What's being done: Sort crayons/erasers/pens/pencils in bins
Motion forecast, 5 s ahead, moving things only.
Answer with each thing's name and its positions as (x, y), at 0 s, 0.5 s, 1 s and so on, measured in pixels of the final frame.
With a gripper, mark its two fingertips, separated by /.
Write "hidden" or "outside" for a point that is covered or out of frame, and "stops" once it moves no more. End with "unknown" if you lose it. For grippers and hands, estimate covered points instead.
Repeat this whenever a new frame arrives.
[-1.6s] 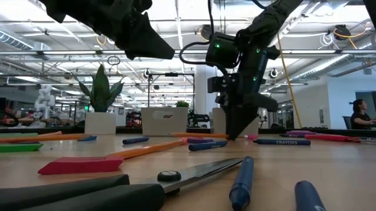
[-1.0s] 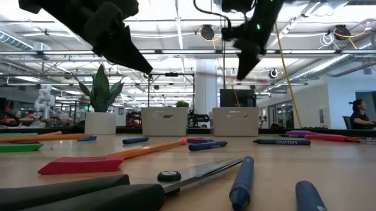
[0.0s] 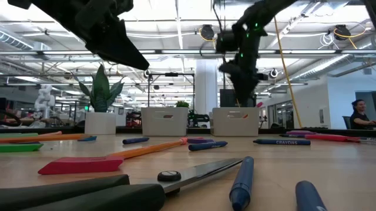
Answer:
orange pencil with pink eraser: (146, 149) (146, 149) (146, 149) (145, 150) (158, 104) (203, 76) (241, 100) (239, 114) (239, 120) (239, 120) hidden
blue crayon: (243, 182) (243, 182) (245, 182) (251, 182) (260, 183) (262, 183) stops
robot's left gripper: (147, 66)/(147, 65) (147, 57)/(147, 55) (133, 28)/(132, 22) (129, 31)/(127, 25) (129, 31)/(128, 25) (130, 27)/(128, 23) (130, 27)/(128, 23) (130, 26)/(128, 22) (131, 26)/(128, 22) (132, 23)/(129, 19) (132, 23)/(130, 19)
robot's right gripper: (237, 97)/(243, 98) (203, 79)/(197, 80) (177, 120)/(166, 118) (182, 150)/(176, 148) (188, 134)/(186, 134) (232, 73)/(232, 73) (255, 99)/(255, 99) (244, 104)/(248, 104) (222, 56)/(224, 62) (219, 88)/(212, 88) (207, 142)/(198, 139)

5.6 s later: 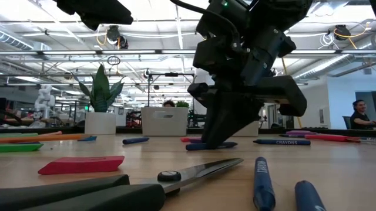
blue crayon: (211, 145) (263, 70) hidden hidden hidden hidden hidden hidden hidden hidden hidden
blue crayon: (282, 142) (282, 142) (282, 142) (282, 142) (282, 142) (282, 142) (282, 142) (285, 134) (295, 103) hidden hidden
robot's left gripper: (133, 20)/(130, 15) (133, 20)/(130, 15) (133, 20)/(131, 15) (133, 19)/(131, 14) (133, 19)/(131, 14) (134, 16)/(132, 11) (134, 17)/(132, 11) (134, 16)/(132, 11) (135, 13)/(133, 7) (136, 9)/(133, 2) (139, 2)/outside
robot's right gripper: (215, 151)/(214, 151) (265, 66)/(260, 67) outside outside outside (333, 94)/(323, 95) (296, 139)/(290, 137) (297, 155)/(296, 154) (307, 78)/(306, 79) outside outside

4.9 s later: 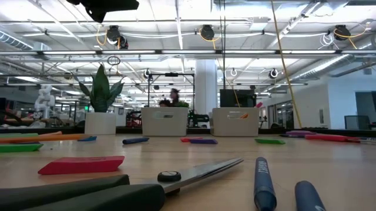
blue crayon: (295, 135) (295, 135) (295, 135) (295, 135) (295, 135) (303, 111) (310, 87) hidden hidden hidden hidden
red pen: (332, 138) (332, 138) (332, 138) (332, 138) (332, 138) (338, 138) (344, 139) stops
robot's right gripper: outside outside (312, 74)/(317, 72) (289, 121)/(293, 121) (295, 140)/(298, 139) (299, 139)/(300, 139) (306, 87)/(307, 88) outside outside outside outside

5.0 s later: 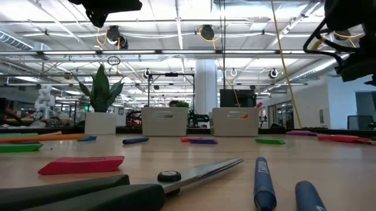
robot's right gripper: outside outside outside outside outside outside outside outside (339, 70)/(348, 70) (371, 128)/(375, 124) outside

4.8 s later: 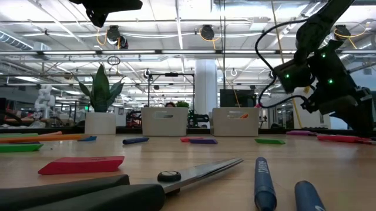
blue crayon: (374, 139) (374, 139) (374, 139) hidden hidden hidden hidden hidden (341, 91) hidden hidden
robot's right gripper: (371, 135)/(375, 130) outside outside outside outside outside outside outside (325, 83)/(326, 85) outside outside

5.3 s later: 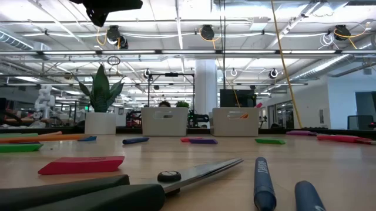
blue crayon: (136, 140) (136, 140) (136, 140) (136, 140) (136, 140) (141, 111) (145, 82) (182, 17) hidden hidden hidden
robot's left gripper: (142, 4)/outside outside (113, 59)/(111, 44) (134, 118)/(143, 117) (131, 142)/(144, 144) (120, 152)/(125, 153) (144, 96)/(145, 96) (202, 3)/(203, 2) outside outside outside
robot's right gripper: outside outside (234, 55)/(228, 62) (195, 79)/(191, 80) (195, 78)/(192, 79) (202, 53)/(200, 58) (219, 50)/(215, 55) (213, 7)/(208, 20) outside outside outside

